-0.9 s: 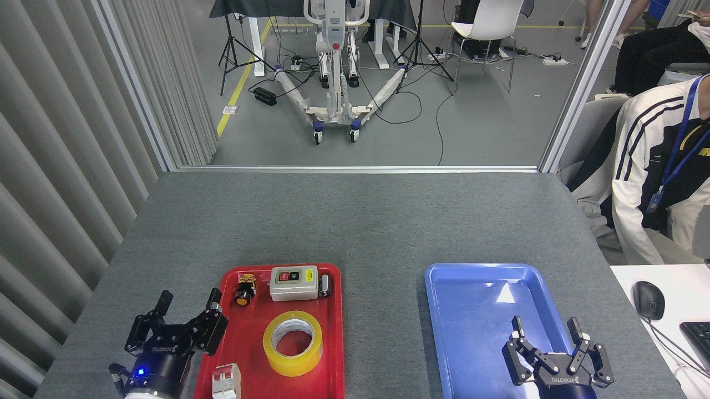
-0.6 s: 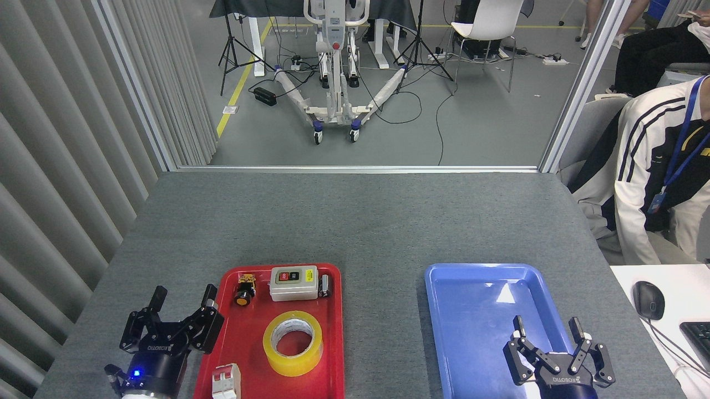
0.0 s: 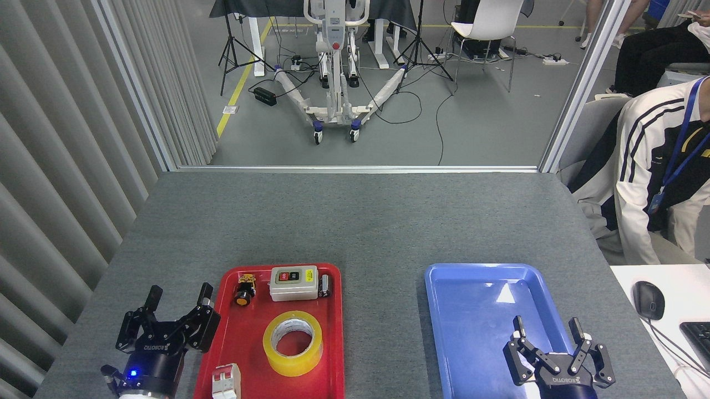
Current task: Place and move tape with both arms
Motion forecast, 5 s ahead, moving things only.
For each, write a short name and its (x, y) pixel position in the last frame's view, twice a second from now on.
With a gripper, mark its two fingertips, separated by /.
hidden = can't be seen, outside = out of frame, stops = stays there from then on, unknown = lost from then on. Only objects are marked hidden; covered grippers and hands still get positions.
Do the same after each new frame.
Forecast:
yellow tape roll: (293, 342) (293, 342) (293, 342) (293, 342) (293, 342) (291, 345) (334, 337) (374, 335) (396, 339) (401, 340) (409, 344)
robot's left gripper: (159, 284)/(205, 281) (199, 282)/(243, 282) (255, 306)/(294, 318) (250, 317)/(288, 330) (237, 323)/(276, 333) (261, 335)/(269, 337) (307, 322)/(307, 322) (366, 322)/(366, 322) (385, 325)/(385, 325) (390, 327)/(390, 327) (397, 331)/(397, 331)
robot's right gripper: (570, 318)/(518, 317) (570, 318)/(518, 317) (570, 319)/(518, 317) (570, 319)/(518, 318) (569, 320)/(518, 319) (569, 319)/(517, 319) (569, 320)/(517, 319) (568, 319)/(517, 319) (536, 331)/(498, 356) (498, 342)/(465, 375) (461, 353)/(430, 394)

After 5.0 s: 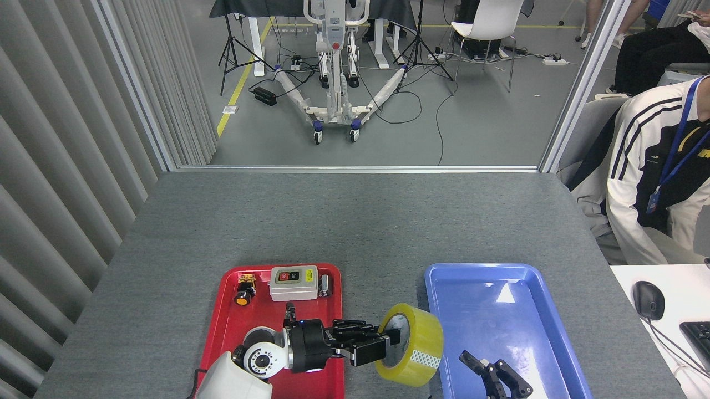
yellow tape roll: (409, 345) (427, 357) (437, 364) (451, 366) (492, 348) (527, 333) (525, 341) (507, 347) (496, 351) stops
robot's left gripper: (398, 331)/(398, 331) (418, 346)/(418, 346) (415, 343)/(428, 357) (372, 287)/(383, 293) (232, 267)/(248, 261) (194, 281)/(244, 282) (195, 289)/(244, 288) (201, 287)/(250, 287) (208, 277)/(255, 279) (214, 274)/(261, 279) (217, 270)/(263, 276)
robot's right gripper: (460, 354)/(429, 396) (439, 363)/outside (410, 381)/(405, 389) (417, 380)/(415, 382) (468, 354)/(464, 359) (500, 348)/(500, 348) (509, 345)/(495, 357) (526, 333)/(486, 349) (542, 309)/(497, 314) (564, 296)/(515, 294) (570, 304)/(520, 301)

